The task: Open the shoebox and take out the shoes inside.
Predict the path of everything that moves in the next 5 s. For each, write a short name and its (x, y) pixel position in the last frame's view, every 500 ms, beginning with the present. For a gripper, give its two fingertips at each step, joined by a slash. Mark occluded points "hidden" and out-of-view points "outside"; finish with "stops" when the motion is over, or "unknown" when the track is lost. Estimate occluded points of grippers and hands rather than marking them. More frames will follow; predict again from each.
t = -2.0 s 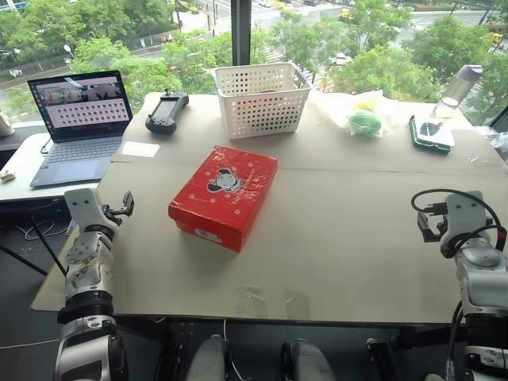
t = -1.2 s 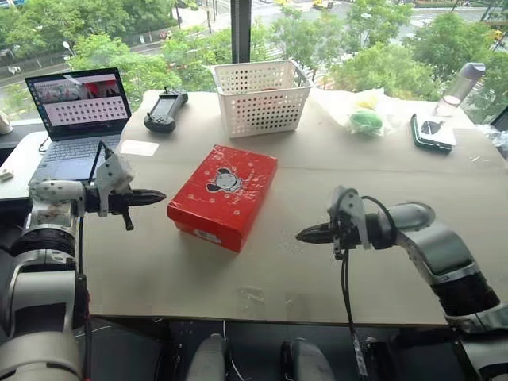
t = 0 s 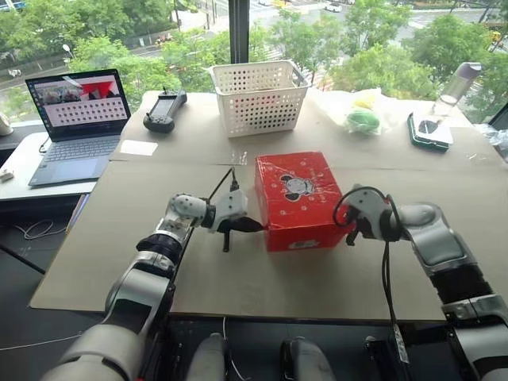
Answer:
red shoebox: (299, 202) (298, 203) (298, 203) (293, 204) (272, 200) (251, 195) (247, 200) (245, 201) (244, 201) (247, 200) (250, 199)
left gripper: (264, 226)/(264, 229) (246, 225)/(246, 228) (213, 220)/(214, 222) (219, 243)/(220, 246) (222, 243)/(223, 246) (225, 242)/(226, 245) (223, 233)/(223, 236) (214, 209)/(214, 212) (217, 211)/(217, 214) (220, 214)/(220, 217) (221, 214)/(221, 217)
right gripper: (340, 216)/(340, 219) (336, 240)/(336, 242) (337, 229)/(337, 233) (324, 217)/(324, 220) (288, 152)/(288, 155) (252, 87)/(252, 90) (259, 100)/(259, 103) (276, 172)/(276, 175) (279, 181)/(279, 185) (278, 187)/(279, 191) (282, 185)/(283, 189)

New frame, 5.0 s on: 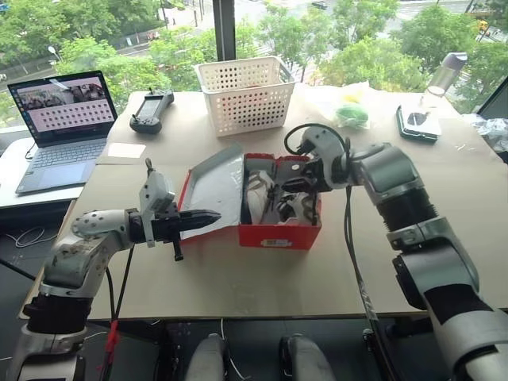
small white sneaker: (297, 205) (297, 203) (291, 205) (288, 203) (285, 202) (287, 204) (288, 197) (288, 175) (345, 183) (371, 192) (378, 195)
right gripper: (282, 185)/(283, 189) (299, 181)/(300, 184) (283, 200)/(284, 204) (275, 185)/(276, 188) (279, 189)/(280, 193) (281, 199)/(282, 203) (284, 189)/(285, 192) (286, 160)/(287, 164) (349, 174)/(350, 178) (380, 187)/(381, 195) (405, 162)/(404, 167)

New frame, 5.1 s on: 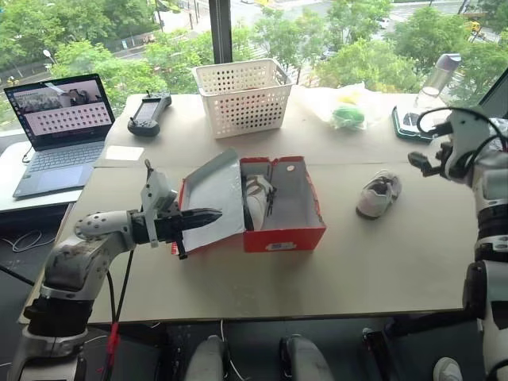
red shoebox: (249, 202) (249, 202) (249, 202) (249, 202) (249, 202) (249, 202) (249, 202) (249, 202) (251, 200) (259, 195) (259, 195)
small white sneaker: (256, 202) (256, 202) (256, 202) (256, 202) (256, 202) (256, 202) (256, 202) (256, 201) (260, 197) (272, 188) (275, 188)
right gripper: (410, 155)/(409, 160) (295, 141)/(295, 143) (271, 187)/(271, 193) (255, 198)/(255, 204) (241, 209)/(241, 213) (244, 203)/(244, 208) (246, 206)/(246, 211) (248, 215)/(249, 220) (258, 207)/(258, 211) (276, 191)/(276, 195) (266, 181)/(266, 184)

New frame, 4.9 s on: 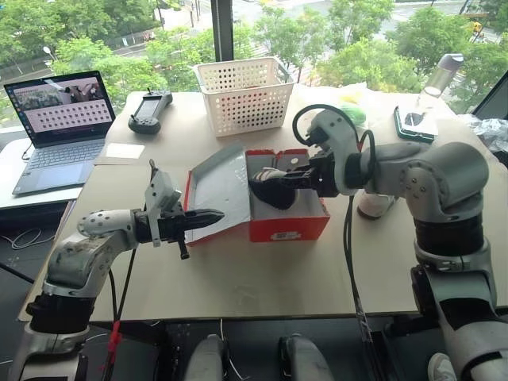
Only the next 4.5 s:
small white sneaker: (273, 188) (282, 187) (311, 113) hidden hidden (423, 204) (420, 206) stops
left gripper: (224, 212)/(224, 215) (224, 212)/(224, 215) (225, 212)/(225, 215) (227, 213)/(227, 216) (227, 213)/(227, 216) (227, 213)/(227, 216) (227, 213)/(227, 216) (209, 208)/(209, 211) (166, 195)/(167, 198) (129, 197)/(129, 200)
right gripper: (265, 181)/(265, 184) (271, 179)/(271, 183) (329, 97)/(329, 102) (433, 176)/(433, 180) (420, 193)/(420, 197) (411, 203)/(411, 208) (399, 201)/(398, 206) (376, 175)/(375, 179) (366, 201)/(366, 204) (364, 213)/(363, 216)

